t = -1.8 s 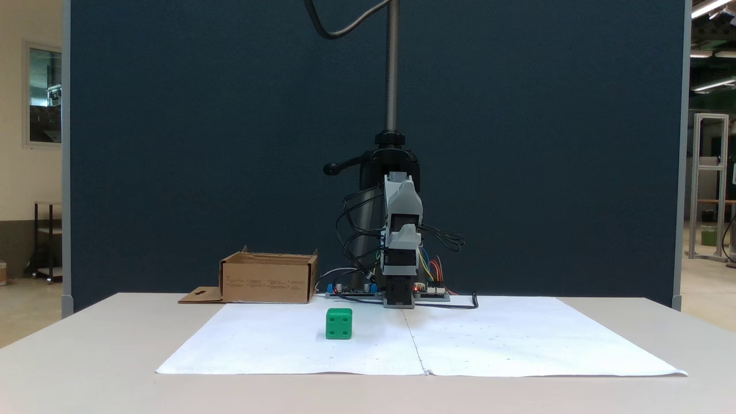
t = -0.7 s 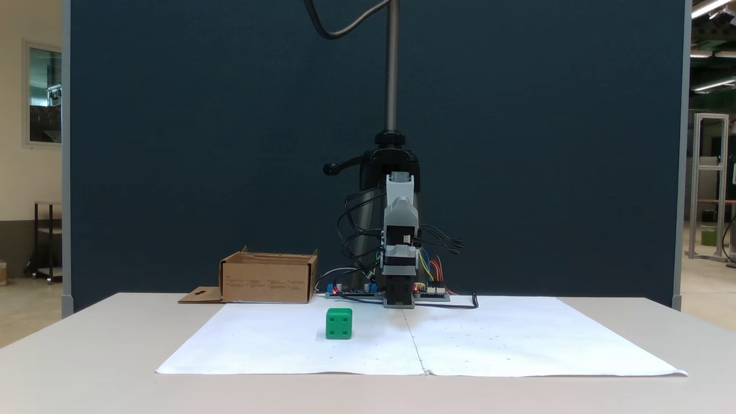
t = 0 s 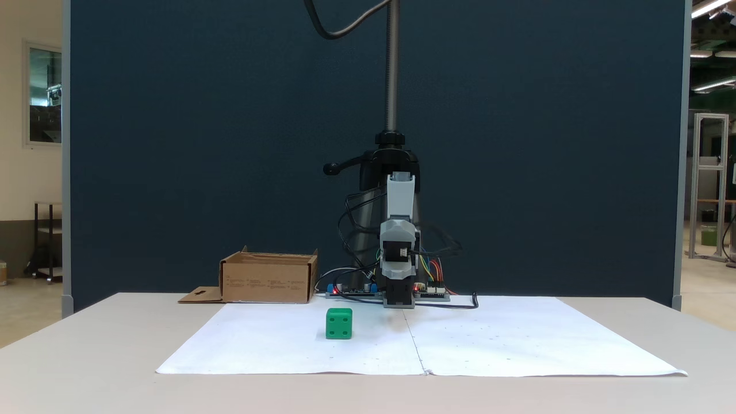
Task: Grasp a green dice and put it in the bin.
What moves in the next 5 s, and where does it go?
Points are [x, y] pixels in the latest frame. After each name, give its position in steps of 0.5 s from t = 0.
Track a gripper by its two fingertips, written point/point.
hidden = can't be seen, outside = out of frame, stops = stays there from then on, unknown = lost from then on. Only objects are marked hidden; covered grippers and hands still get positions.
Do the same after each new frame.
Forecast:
gripper: [399, 171]/[400, 206] [399, 160]/[400, 200] [331, 198]/[343, 228] [304, 247]/[333, 258] [301, 271]/[333, 279] [301, 278]/[332, 290] [295, 299]/[328, 308] [290, 314]/[325, 321] [277, 318]/[315, 327] [274, 324]/[312, 333] [275, 326]/[312, 335]

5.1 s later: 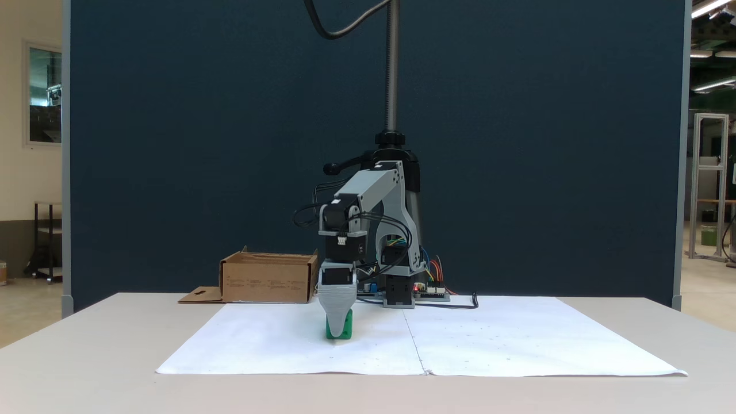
green dice: [338, 323] [338, 323] [338, 323] [335, 323] [308, 242] [267, 219] [272, 239] hidden hidden hidden hidden
gripper: [278, 327]/[315, 336] [280, 328]/[314, 337] [281, 332]/[312, 339] [288, 338]/[307, 343] [260, 198]/[272, 216] [216, 172]/[222, 187] [234, 218]/[241, 229] [225, 213]/[242, 234] [202, 114]/[210, 149] [292, 106]/[293, 150] [389, 164]/[387, 207]

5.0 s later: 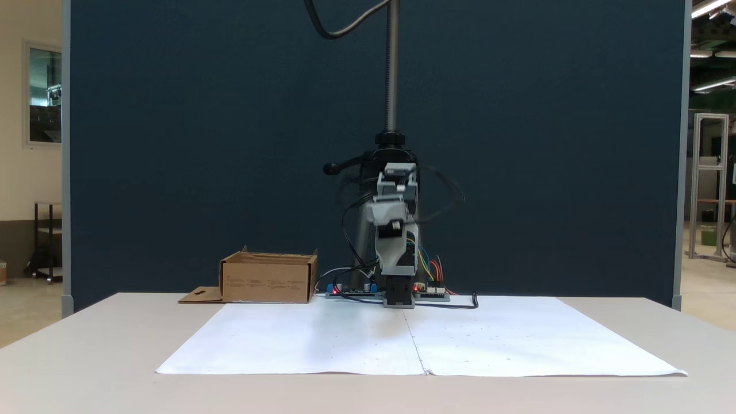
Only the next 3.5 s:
gripper: [389, 164]/[387, 207] [408, 216]/[413, 255] [406, 214]/[411, 252] [397, 186]/[403, 222] [402, 167]/[403, 199] [401, 156]/[402, 183] [402, 156]/[404, 183] [406, 156]/[410, 183]

